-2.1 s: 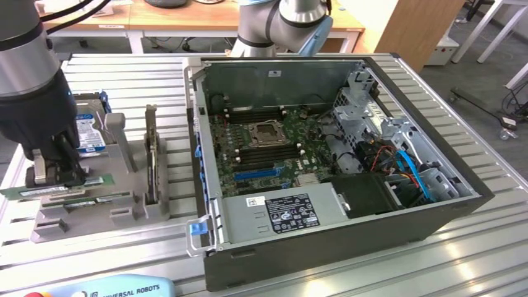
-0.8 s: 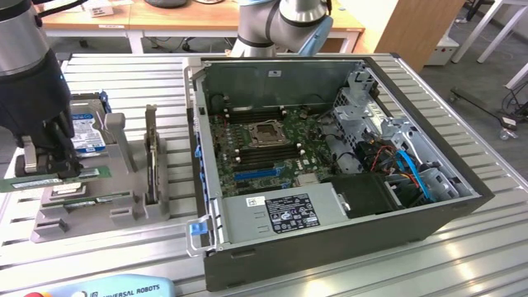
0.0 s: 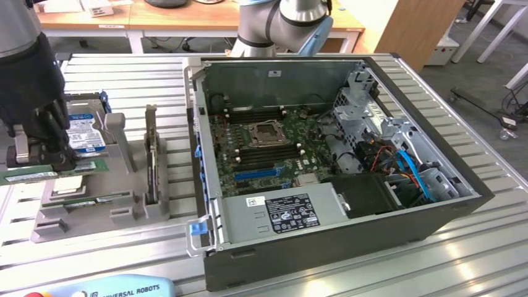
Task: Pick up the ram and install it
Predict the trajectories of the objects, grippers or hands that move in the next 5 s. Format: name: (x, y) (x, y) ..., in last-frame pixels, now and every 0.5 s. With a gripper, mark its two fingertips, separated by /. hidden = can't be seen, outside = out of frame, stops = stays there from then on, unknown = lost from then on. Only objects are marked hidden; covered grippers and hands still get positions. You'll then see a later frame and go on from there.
green RAM stick: (48, 172) (45, 167) (42, 163) (39, 159) (36, 156) (33, 152) (30, 149) (28, 146) (25, 142) (24, 139) (23, 137)
gripper: (67, 166)/(67, 167) (64, 161)/(64, 162) (61, 157)/(61, 158) (59, 154)/(59, 155) (57, 151)/(57, 152) (56, 147)/(55, 148) (53, 143)/(53, 144) (51, 140)/(51, 141) (49, 135)/(49, 136) (47, 131)/(47, 131) (45, 127)/(44, 127)

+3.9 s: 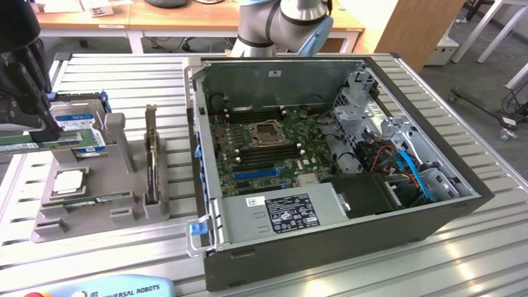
green RAM stick: (26, 143) (24, 140) (23, 137) (22, 134) (21, 132) (23, 131) (28, 130) (38, 130) (47, 130) (57, 129) (68, 128)
gripper: (50, 136)/(49, 137) (47, 132)/(47, 132) (45, 127)/(45, 128) (43, 124)/(43, 125) (43, 124)/(43, 125) (45, 124)/(45, 125) (52, 123)/(52, 124) (61, 123)/(61, 124) (69, 122)/(69, 123) (82, 121)/(81, 122) (93, 120)/(93, 121)

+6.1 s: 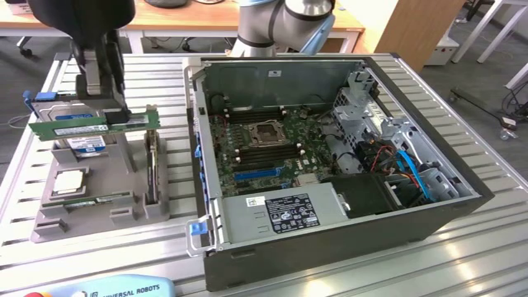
green RAM stick: (95, 126) (106, 125) (116, 124) (126, 124) (137, 123) (144, 122) (151, 122) (157, 121) (164, 121) (170, 120) (178, 119)
gripper: (119, 118)/(119, 119) (129, 118)/(129, 119) (139, 117)/(139, 118) (148, 116)/(148, 117) (157, 116)/(158, 117) (166, 115)/(166, 116) (172, 115)/(172, 116) (178, 114)/(178, 115) (185, 114)/(185, 115) (190, 113)/(190, 114) (196, 113)/(197, 114)

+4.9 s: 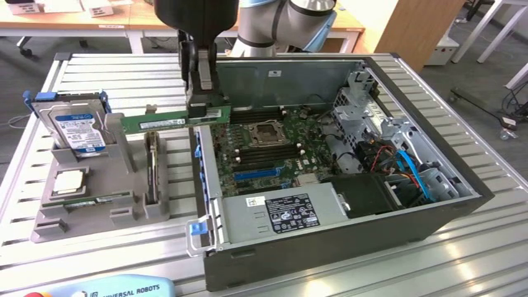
green RAM stick: (176, 120) (185, 119) (193, 118) (204, 118) (212, 117) (220, 117) (228, 117) (233, 116) (237, 115) (241, 115) (247, 115)
gripper: (195, 113)/(195, 114) (204, 112)/(204, 113) (213, 112)/(213, 112) (223, 111)/(224, 112) (232, 110)/(232, 111) (239, 110)/(240, 111) (246, 109)/(246, 110) (251, 109)/(251, 110) (255, 109)/(255, 110) (259, 109)/(259, 110) (263, 109)/(263, 109)

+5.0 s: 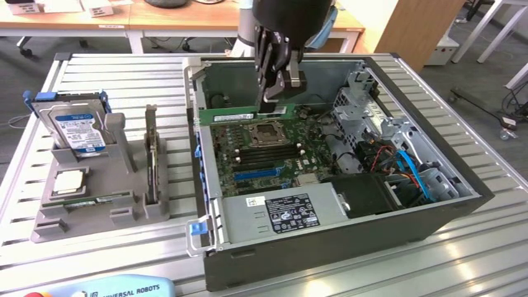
green RAM stick: (247, 115) (252, 114) (257, 114) (263, 114) (269, 113) (276, 113) (285, 112) (293, 112) (299, 111) (301, 108) (300, 105)
gripper: (263, 109)/(263, 109) (267, 109)/(267, 109) (273, 109)/(273, 109) (279, 108)/(279, 109) (285, 108)/(285, 109) (292, 108)/(292, 108) (300, 107)/(300, 108) (308, 107)/(309, 107) (315, 106)/(315, 106) (319, 104)/(319, 105) (317, 101)/(317, 102)

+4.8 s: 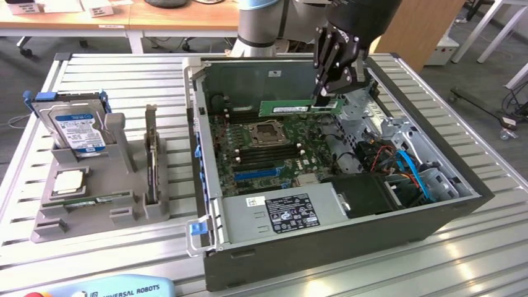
green RAM stick: (301, 107) (298, 102) (295, 97) (292, 92) (290, 90) (289, 91) (288, 92) (288, 94) (287, 95) (287, 97) (287, 100)
gripper: (318, 103)/(318, 104) (315, 99)/(316, 99) (311, 92)/(312, 92) (308, 87)/(309, 87) (306, 83)/(306, 83) (305, 81)/(305, 81) (305, 81)/(305, 82) (304, 85)/(304, 86) (302, 90)/(303, 90) (301, 94)/(302, 94) (301, 96)/(301, 97)

